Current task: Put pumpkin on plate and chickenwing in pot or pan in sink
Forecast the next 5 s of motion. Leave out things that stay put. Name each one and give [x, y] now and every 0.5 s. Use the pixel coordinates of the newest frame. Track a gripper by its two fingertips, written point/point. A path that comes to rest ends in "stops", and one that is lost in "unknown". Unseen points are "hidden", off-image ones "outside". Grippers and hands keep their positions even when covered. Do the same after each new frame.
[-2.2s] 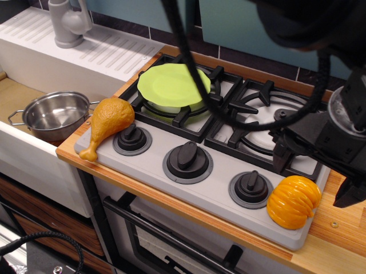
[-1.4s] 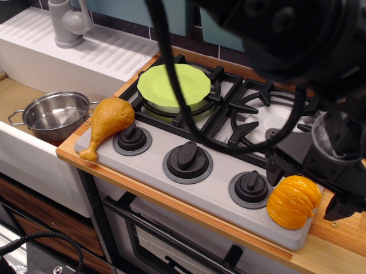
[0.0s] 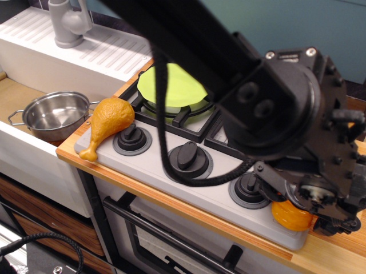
orange toy pumpkin: [296, 204] [300, 208] [294, 210] [291, 184] [264, 133] [236, 96] [210, 78] [194, 79] [178, 80] [177, 83] [185, 89]
black robot gripper: [265, 195]/[320, 230] [271, 201]/[322, 233] [262, 201]/[313, 235] [258, 176]/[309, 211] [237, 127]/[280, 159] [215, 92]/[250, 120] [193, 73]/[222, 100] [177, 72]/[204, 98] [161, 71]/[186, 95] [160, 71]/[186, 95] [170, 71]/[198, 97]

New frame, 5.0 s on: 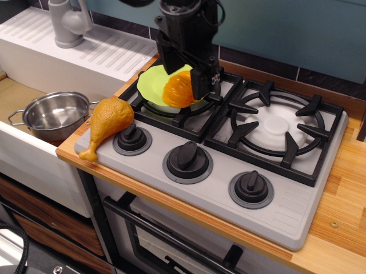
black robot gripper: [170, 71]/[198, 97] [184, 68]/[211, 96] [178, 64]/[204, 91] [158, 67]/[186, 92] [129, 74]/[160, 98] [100, 81]/[135, 103] [78, 90]/[114, 110] [75, 100]/[111, 119] [83, 112]/[118, 128] [84, 114]/[120, 130] [85, 116]/[122, 132]

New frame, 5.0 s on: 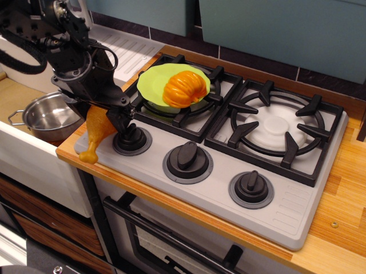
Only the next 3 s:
toy chicken drumstick: [103, 126] [87, 101] [63, 82] [53, 83] [53, 92] [56, 104] [64, 111]
black robot gripper: [85, 116]/[122, 132] [72, 91]/[106, 108] [49, 70]/[79, 88] [40, 72]/[66, 89] [40, 82]/[66, 98] [41, 78]/[67, 93] [34, 70]/[62, 83]

